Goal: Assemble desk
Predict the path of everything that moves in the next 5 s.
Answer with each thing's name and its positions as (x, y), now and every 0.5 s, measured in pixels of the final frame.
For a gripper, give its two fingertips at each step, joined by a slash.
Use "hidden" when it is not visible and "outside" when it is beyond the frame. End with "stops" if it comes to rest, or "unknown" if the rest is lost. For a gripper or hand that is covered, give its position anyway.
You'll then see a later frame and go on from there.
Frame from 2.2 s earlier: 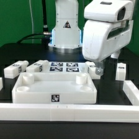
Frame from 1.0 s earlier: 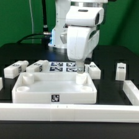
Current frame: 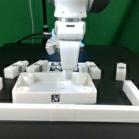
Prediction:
white square tabletop: (55, 87) (55, 87) (55, 87) (53, 87) (54, 87) (67, 91) (81, 93) (88, 94) stops
gripper: (69, 78)/(69, 70) (68, 80)/(68, 72) (67, 83)/(67, 76) (67, 80)/(67, 79) (67, 80)/(67, 79) (79, 83)/(79, 83) (93, 86)/(93, 85) (97, 87)/(97, 86) (98, 90)/(96, 83) (99, 77)/(99, 70) (106, 71)/(109, 65)

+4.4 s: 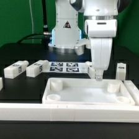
gripper: (99, 81)/(98, 73) (107, 71)/(109, 65) (105, 71)/(110, 65) (105, 69)/(122, 66) (105, 69)/(126, 66) (109, 68)/(132, 67) (111, 68)/(132, 68) (107, 69)/(129, 69) (109, 69)/(130, 69) (110, 68)/(130, 69) (110, 71)/(130, 72)

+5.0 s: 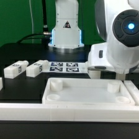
white table leg: (121, 71) (120, 71) (119, 71) (117, 62) (116, 58) (114, 55) (113, 58) (110, 61) (111, 65) (116, 65) (122, 64)
gripper: (110, 71)/(130, 72) (109, 74)/(129, 75) (115, 74)/(124, 75) (113, 62)/(123, 62) (114, 62)/(124, 60) (110, 51)/(120, 49) (109, 51)/(120, 50) (106, 48)/(118, 47) (106, 51)/(118, 50) (107, 51)/(120, 49) (118, 46)/(131, 45)

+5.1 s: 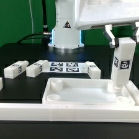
white square tabletop: (87, 94) (87, 94) (87, 94) (88, 94) (89, 94) (90, 94) stops
white table leg: (123, 63) (126, 66) (128, 70) (128, 74) (130, 76) (130, 77) (132, 77) stops
gripper: (118, 47)/(131, 45) (124, 50)/(137, 48) (124, 53)/(137, 51) (123, 57)/(136, 55) (126, 60)/(138, 59) (125, 60)/(138, 59) (118, 60)/outside (121, 52)/outside (123, 55)/outside (121, 59)/outside (121, 57)/outside

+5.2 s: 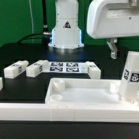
gripper: (120, 57)/outside (123, 60)/outside (127, 63)/outside (129, 63)/outside (127, 63)/outside (124, 63)/(138, 63) (126, 62)/(137, 64) (129, 62)/(138, 64) (121, 62)/outside (119, 63)/outside (118, 65)/outside

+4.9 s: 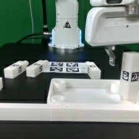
gripper: (118, 64)/outside (122, 65)/outside (126, 64)/(136, 62) (123, 64)/(137, 63) (123, 63)/(136, 64) (126, 63)/(137, 65) (123, 63)/outside (117, 63)/outside (117, 64)/outside (120, 66)/outside (125, 65)/(137, 62)

